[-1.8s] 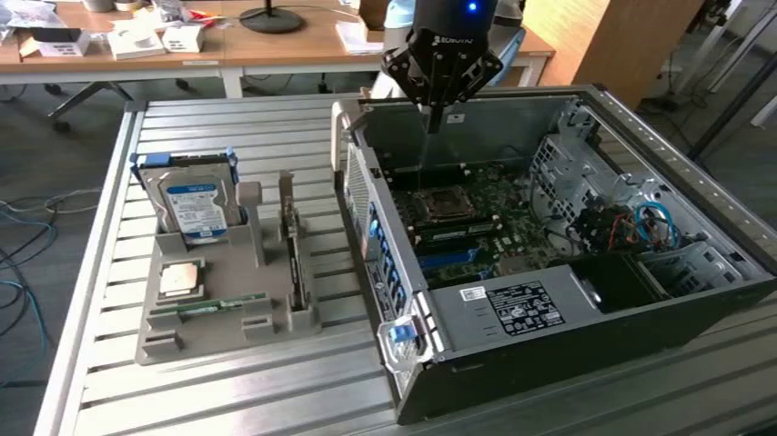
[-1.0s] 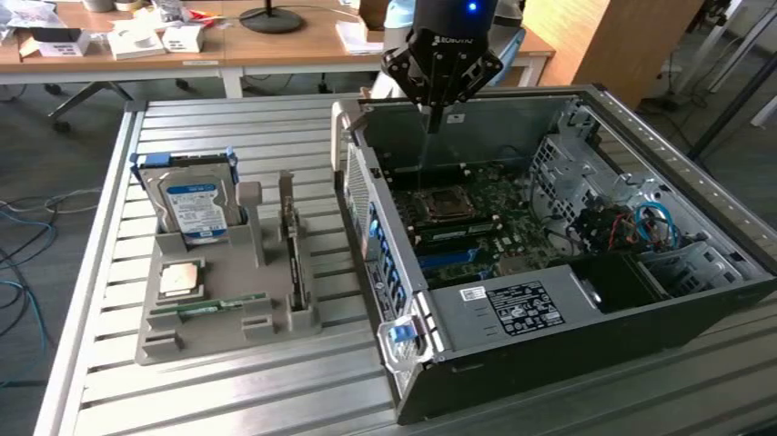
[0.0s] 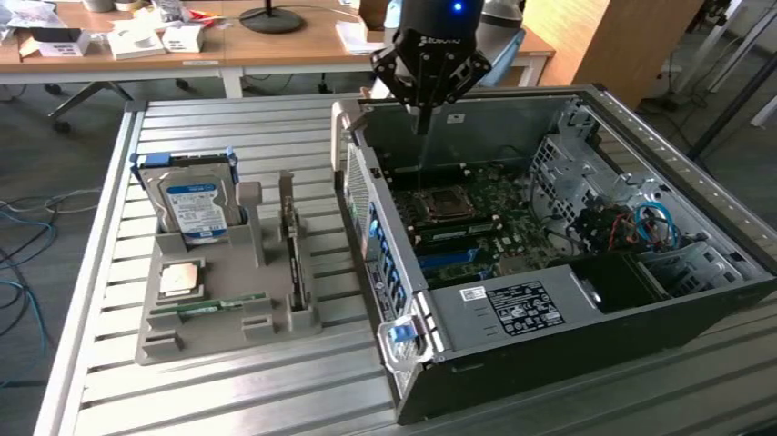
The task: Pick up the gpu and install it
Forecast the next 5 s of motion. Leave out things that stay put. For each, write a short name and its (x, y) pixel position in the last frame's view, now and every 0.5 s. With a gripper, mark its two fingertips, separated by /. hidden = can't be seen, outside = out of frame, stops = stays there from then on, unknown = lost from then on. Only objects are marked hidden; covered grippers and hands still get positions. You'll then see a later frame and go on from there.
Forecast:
black two-finger gripper: (419, 132)/(425, 132) (411, 133)/(417, 133) (403, 133)/(409, 133) (397, 134)/(403, 134) (389, 134)/(395, 134) (379, 135)/(385, 135) (368, 136)/(374, 136) (357, 138)/(364, 138) (344, 139)/(351, 139) (330, 140)/(338, 140) (315, 141)/(322, 141)

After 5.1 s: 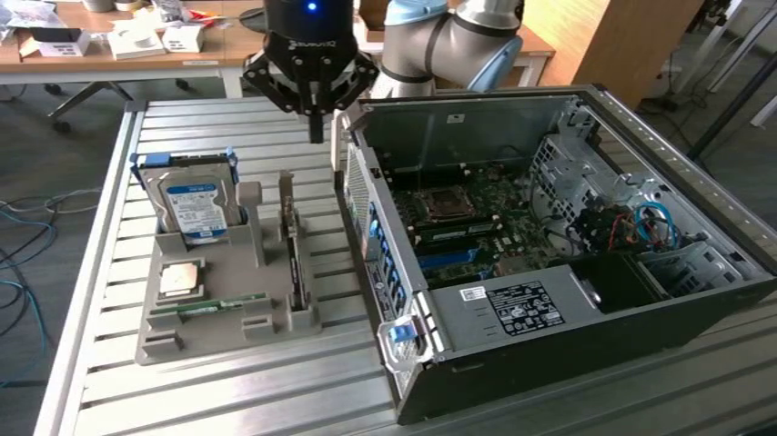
black two-finger gripper: (312, 142)/(319, 142) (304, 143)/(311, 143) (296, 144)/(303, 144) (287, 145)/(295, 145) (281, 145)/(289, 145) (280, 145)/(288, 145) (281, 147)/(288, 147) (282, 151)/(289, 151) (282, 155)/(290, 155) (283, 160)/(290, 160) (284, 165)/(291, 165)

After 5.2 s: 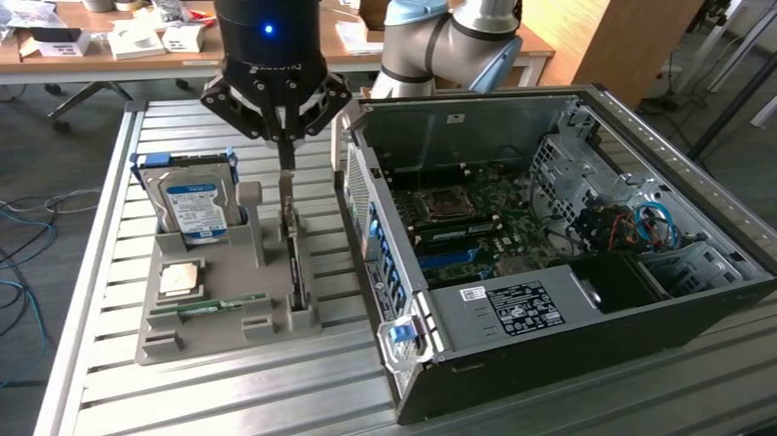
black two-finger gripper: (284, 167)/(291, 167) (284, 172)/(291, 172) (284, 175)/(291, 175) (284, 176)/(291, 176) (284, 176)/(291, 176) (280, 176)/(295, 175) (274, 176)/(300, 174) (269, 176)/(305, 174) (266, 176)/(308, 173) (267, 180)/(309, 178) (268, 184)/(310, 182)

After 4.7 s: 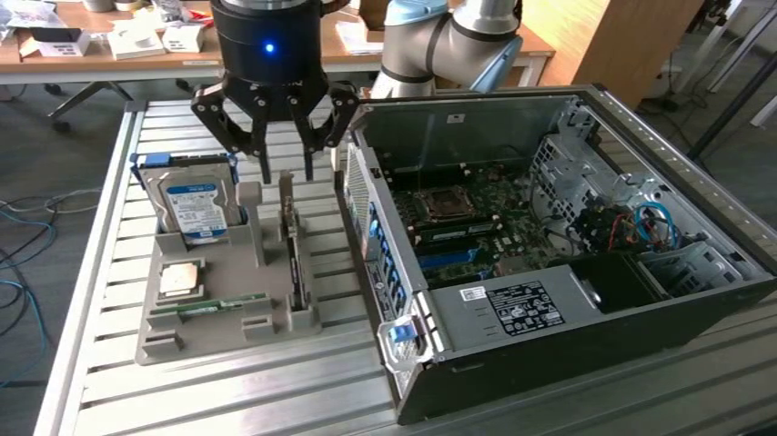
black two-finger gripper: (267, 182)/(310, 179) (268, 185)/(310, 183) (268, 189)/(310, 187) (269, 193)/(310, 190) (270, 197)/(310, 194) (270, 201)/(310, 198) (270, 205)/(311, 202) (271, 210)/(311, 206) stops

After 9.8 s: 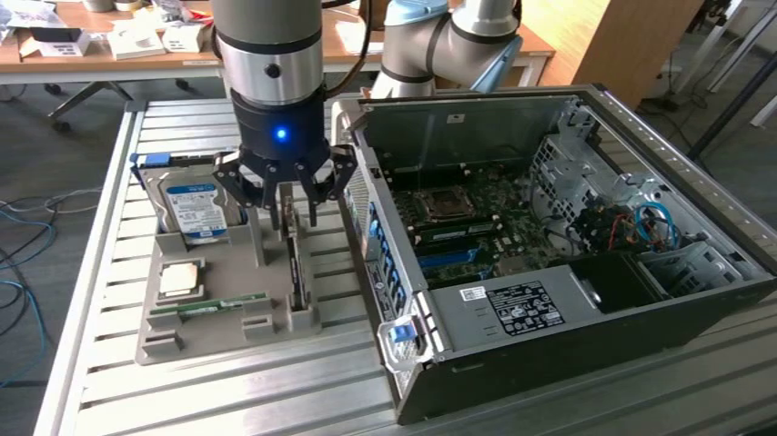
black two-finger gripper: (276, 228)/(313, 224) (276, 228)/(313, 224) (276, 229)/(313, 225) (276, 230)/(313, 226) (276, 232)/(313, 229) (276, 234)/(313, 231) (277, 237)/(313, 233) (278, 238)/(313, 235) (278, 241)/(314, 237) (278, 244)/(314, 241) (279, 247)/(314, 243)

